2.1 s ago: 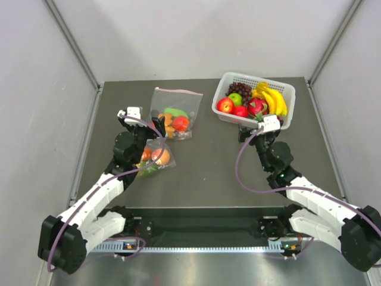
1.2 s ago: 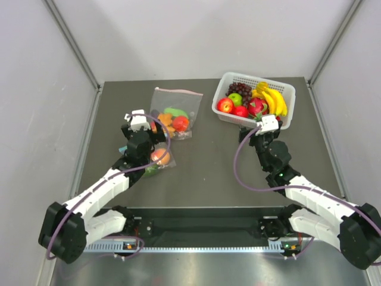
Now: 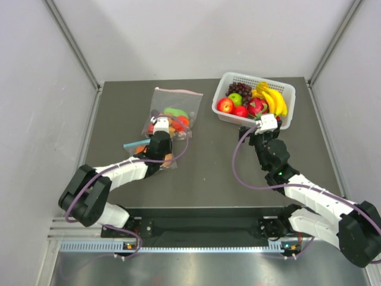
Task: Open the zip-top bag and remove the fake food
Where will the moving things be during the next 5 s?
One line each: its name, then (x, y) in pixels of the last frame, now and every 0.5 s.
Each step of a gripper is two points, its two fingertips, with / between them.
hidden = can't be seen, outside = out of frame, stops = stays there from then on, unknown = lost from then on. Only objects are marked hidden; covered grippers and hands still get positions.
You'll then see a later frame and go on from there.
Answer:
clear bag with blue zip: (151, 155) (170, 161) (189, 169) (195, 173) (195, 173) (194, 172) (198, 171) (203, 163) (204, 152) (200, 157) (199, 164)
small orange fake pumpkin: (143, 152) (167, 153) (189, 159) (195, 164) (196, 165) (197, 166) (202, 167) (209, 159) (211, 147) (207, 153) (205, 159)
fake peach: (164, 159) (178, 169) (190, 181) (193, 187) (193, 187) (193, 187) (195, 185) (197, 173) (195, 157) (190, 162) (189, 173)
green-orange fake mango: hidden (170, 173) hidden hidden hidden hidden (188, 161) (195, 158) hidden hidden (190, 153)
robot's left gripper: (164, 142)/(164, 142) (188, 153)/(188, 153) (208, 177)/(208, 177) (202, 160)/(212, 176) (186, 162)/(199, 169) (188, 171)/(198, 177) (199, 171)/(199, 171) (205, 155)/(205, 155) (204, 147)/(204, 147) stops
robot's right gripper: (240, 124)/(263, 119) (239, 125)/(262, 120) (232, 131)/(253, 123) (225, 138)/(245, 128) (225, 137)/(245, 128) (226, 137)/(245, 128) (227, 137)/(246, 129) (226, 142)/(245, 133) (219, 160)/(234, 147) (207, 172)/(218, 154) (206, 172)/(217, 156)

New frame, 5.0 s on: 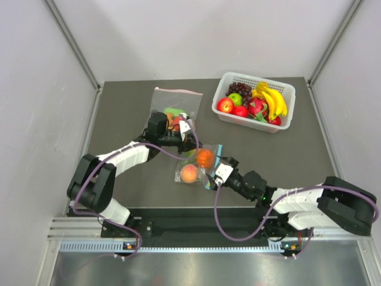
clear bag with blue zip: (199, 164) (199, 164) (201, 166) (203, 164) (208, 152) (207, 166) (209, 170) (214, 170) (214, 160) (212, 160) (212, 164)
small orange fake pumpkin: (205, 159) (205, 159) (207, 160) (211, 159) (217, 148) (216, 163) (218, 169) (222, 169) (224, 162) (224, 165) (223, 168)
fake peach: (189, 173) (189, 174) (190, 175) (191, 172) (195, 157) (193, 169) (196, 174) (199, 175) (201, 157) (200, 157) (198, 161)
green-orange fake mango: (190, 153) hidden hidden hidden (206, 141) (203, 157) hidden hidden (212, 161) (212, 164) (211, 167)
robot's left gripper: (202, 145)/(203, 146) (200, 159)/(204, 166) (197, 164)/(200, 167) (203, 165)/(203, 165) (206, 149)/(206, 149) (206, 159)/(206, 159) (209, 166)/(209, 166) (211, 164)/(210, 168) (199, 133)/(204, 150) (203, 142)/(204, 159) (208, 153)/(207, 166)
robot's right gripper: (206, 173)/(217, 156) (218, 161)/(235, 149) (220, 163)/(238, 151) (214, 170)/(230, 155) (206, 184)/(217, 165) (209, 178)/(219, 164) (208, 176)/(215, 165) (209, 173)/(209, 173) (217, 150)/(217, 150) (218, 154)/(218, 153) (215, 158)/(215, 158)

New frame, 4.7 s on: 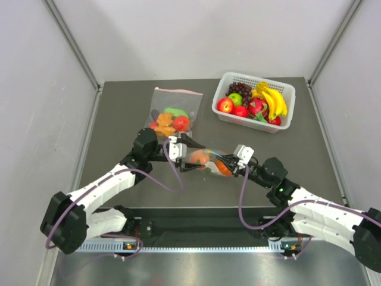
clear bag with blue zip: (212, 162) (212, 166) (211, 169) (212, 171) (213, 172) (213, 172) (211, 170) (209, 167) (206, 163) (203, 159) (198, 153)
small orange fake pumpkin: (224, 166) (222, 169) (220, 173) (219, 176) (219, 176) (219, 176) (219, 174) (217, 171) (215, 167) (212, 164) (205, 157)
fake peach: (199, 159) (197, 163) (195, 166) (196, 168) (197, 169) (197, 168) (195, 166) (193, 163) (191, 159) (189, 155) (185, 148)
green-orange fake mango: (212, 166) (209, 169) (208, 171) (209, 172) (210, 173) (210, 172) (208, 172) (206, 169) (203, 166) (202, 164) (199, 163)
robot's left gripper: (205, 148)/(205, 165) (208, 158)/(208, 160) (207, 159)/(207, 159) (204, 165)/(204, 165) (204, 165)/(204, 165) (204, 164)/(204, 164) (204, 160)/(204, 160) (203, 155)/(203, 155) (200, 151)/(200, 151) (196, 146)/(196, 146) (189, 136)/(189, 136)
robot's right gripper: (216, 156)/(217, 155) (214, 159)/(214, 159) (210, 165)/(215, 153) (204, 159)/(207, 153) (202, 161)/(204, 156) (200, 159)/(200, 158) (201, 157)/(201, 156) (202, 154)/(202, 153) (203, 154)/(203, 152) (205, 153)/(205, 152) (207, 152)/(207, 151)

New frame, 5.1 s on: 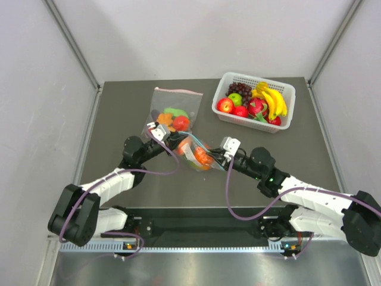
clear bag with blue zip: (197, 151) (191, 147) (188, 142) (186, 143) (193, 142) (198, 150) (199, 151) (201, 151) (196, 152) (196, 141) (200, 136)
small orange fake pumpkin: (204, 155) (198, 148) (193, 143) (192, 143) (197, 143) (202, 153) (202, 154) (205, 154) (205, 150) (203, 142) (207, 136)
fake peach: (184, 146) (179, 141) (174, 137) (174, 137) (179, 141) (184, 141) (185, 141) (186, 142) (182, 156) (181, 139) (188, 135)
green-orange fake mango: (199, 163) (195, 159) (191, 154) (188, 154) (192, 147) (196, 153) (197, 154) (199, 154) (195, 160) hidden hidden
robot's left gripper: (187, 134)/(187, 134) (178, 128)/(178, 128) (171, 124)/(171, 124) (172, 125)/(172, 125) (182, 131)/(182, 131) (193, 140)/(193, 140) (194, 142)/(194, 142) (195, 143)/(195, 143) (187, 129)/(195, 140) (180, 130)/(189, 138) (197, 143)/(202, 150)
robot's right gripper: (207, 152)/(207, 151) (208, 151)/(208, 150) (208, 151)/(209, 150) (206, 156)/(209, 149) (203, 161)/(211, 142) (199, 153)/(208, 139) (201, 152)/(209, 140) (203, 145)/(204, 144) (200, 138)/(200, 138) (200, 131)/(200, 131) (204, 122)/(204, 122)

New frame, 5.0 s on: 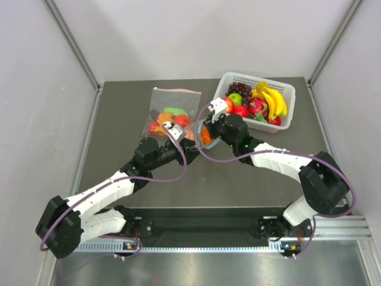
clear bag with blue zip: (201, 135) (201, 135) (204, 136) (208, 138) (202, 146) (198, 156) (200, 152) (203, 152) (207, 149) (212, 148) (212, 148)
small orange fake pumpkin: (208, 135) (209, 135) (210, 136) (214, 140) (204, 149) (200, 158) (203, 157) (208, 155) (211, 154) hidden (214, 156)
fake peach: (189, 135) (190, 135) (193, 132) (196, 130) (193, 132) hidden hidden hidden (204, 133) (206, 132) (210, 133)
green-orange fake mango: hidden hidden hidden hidden hidden (188, 163) (190, 159) (194, 158) (196, 156) (201, 148) (200, 148)
robot's left gripper: (197, 143)/(203, 150) (203, 146)/(208, 151) (201, 141)/(209, 145) (206, 142)/(206, 142) (196, 138)/(196, 138) (198, 146)/(198, 146) (206, 139)/(206, 139) (211, 143)/(211, 143) (208, 141)/(216, 148) (211, 145)/(223, 153) (216, 143)/(220, 145)
robot's right gripper: (204, 122)/(204, 122) (205, 122)/(205, 122) (207, 124)/(207, 124) (210, 128)/(210, 128) (205, 137)/(205, 137) (202, 149)/(202, 149) (218, 145)/(218, 145) (222, 143)/(223, 143) (223, 144)/(223, 144) (222, 147)/(222, 147) (222, 148)/(222, 148)

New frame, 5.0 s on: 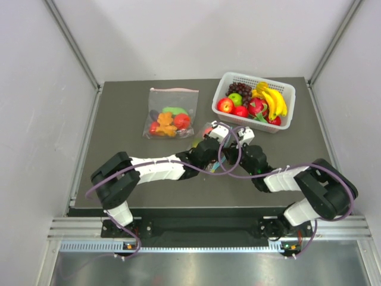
clear bag with blue zip: (212, 148) (211, 148) (210, 150) (213, 154) (214, 155) (213, 155) (210, 155) (209, 155) (210, 155) (212, 152) (213, 149)
small orange fake pumpkin: (214, 156) (213, 156) (212, 155) (211, 158) (212, 159) (212, 159) (211, 157) hidden hidden (219, 152) (223, 153)
fake peach: (210, 133) (207, 133) (202, 136) hidden hidden hidden hidden hidden hidden (205, 135) (204, 132)
green-orange fake mango: (200, 148) (199, 151) (199, 157) (199, 161) hidden hidden hidden hidden hidden hidden hidden
robot's left gripper: (216, 143)/(219, 145) (210, 141)/(210, 141) (205, 145)/(205, 145) (212, 146)/(212, 146) (214, 146)/(214, 146) (214, 147)/(214, 147) (213, 149)/(213, 149) (211, 149)/(211, 149) (211, 149)/(211, 149) (214, 145)/(214, 145) (212, 141)/(212, 141)
robot's right gripper: (222, 148)/(222, 148) (224, 148)/(224, 148) (225, 150)/(225, 150) (227, 144)/(235, 140) (218, 161)/(224, 157) (212, 160)/(219, 156) (206, 157)/(216, 153) (203, 156)/(215, 152) (206, 155)/(215, 152) (215, 157)/(224, 154) (219, 156)/(228, 153)

